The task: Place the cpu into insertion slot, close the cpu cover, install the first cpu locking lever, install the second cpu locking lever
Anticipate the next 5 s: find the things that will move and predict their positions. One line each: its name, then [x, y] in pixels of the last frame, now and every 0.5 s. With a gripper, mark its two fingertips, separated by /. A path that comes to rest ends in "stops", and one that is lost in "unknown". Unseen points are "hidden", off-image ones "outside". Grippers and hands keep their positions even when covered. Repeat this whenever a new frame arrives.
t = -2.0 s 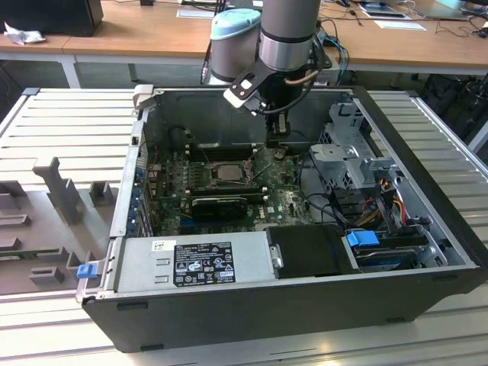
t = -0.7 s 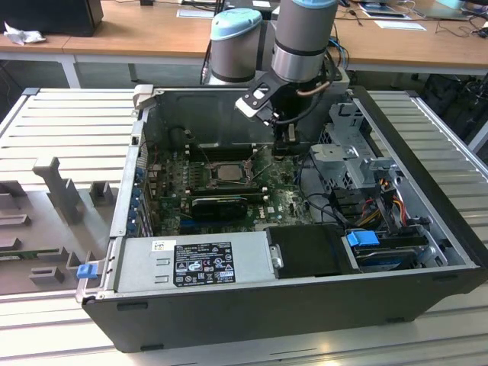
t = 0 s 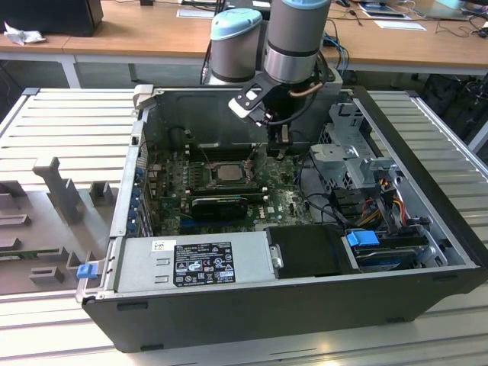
metal cpu cover: [253, 161] [249, 160] [245, 161] [241, 164] [237, 166] [233, 169] [231, 171] stops
gripper: [272, 156]/[272, 156] [269, 156]/[269, 156] [260, 156]/[260, 156] [254, 157]/[254, 156] [247, 160]/[247, 160] [239, 164]/[239, 164] [233, 164]/[233, 164] [231, 164]/[231, 164] [230, 164]/[230, 164] [230, 160]/[230, 159] [231, 150]/[231, 150]

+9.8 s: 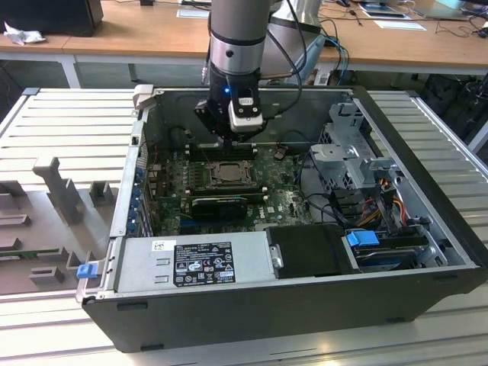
gripper: [228, 153]/[228, 153] [228, 154]/[227, 154] [227, 154]/[227, 154] [226, 154]/[225, 154] [216, 154]/[215, 154] [205, 154]/[204, 154] [198, 151]/[198, 151] [195, 150]/[194, 149] [194, 149]/[193, 149] [189, 148]/[188, 148] [189, 145]/[189, 145]

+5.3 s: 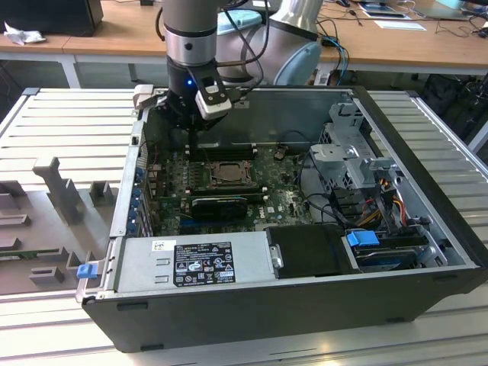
cpu locking lever: [206, 153] [212, 154] [219, 155] [225, 156] stops
gripper: [194, 145]/[194, 144] [207, 144]/[207, 144] [220, 145]/[220, 145] [223, 145]/[222, 145] [223, 145]/[223, 145] [223, 145]/[223, 145] [223, 148]/[223, 148] [227, 149]/[227, 149] [229, 150]/[229, 150] stops

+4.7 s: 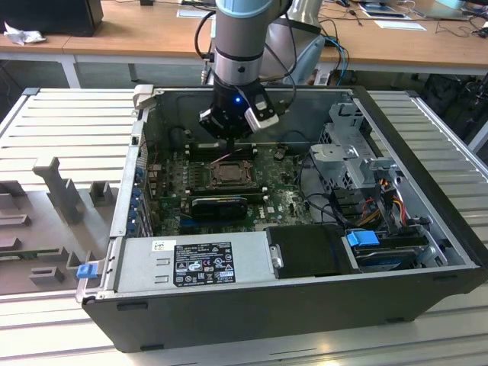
gripper: [229, 151]/[229, 151] [231, 153]/[231, 153] [234, 155]/[234, 155] [235, 155]/[235, 156] [236, 157]/[235, 157] [236, 158]/[236, 158] stops

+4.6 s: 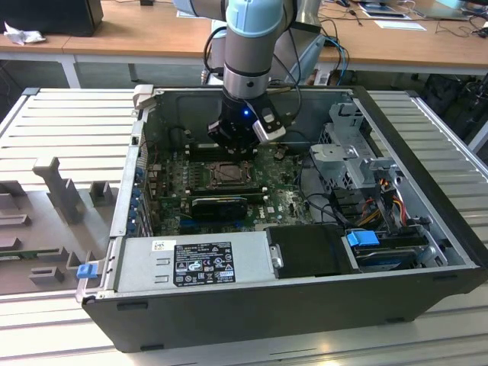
gripper: [236, 161]/[236, 161] [236, 160]/[236, 160] [237, 157]/[236, 157] [237, 157]/[236, 157] [237, 158]/[236, 158] [237, 158]/[236, 158] [237, 159]/[237, 159] [237, 157]/[237, 157] [237, 155]/[237, 155] [238, 149]/[237, 149] [238, 145]/[238, 145]

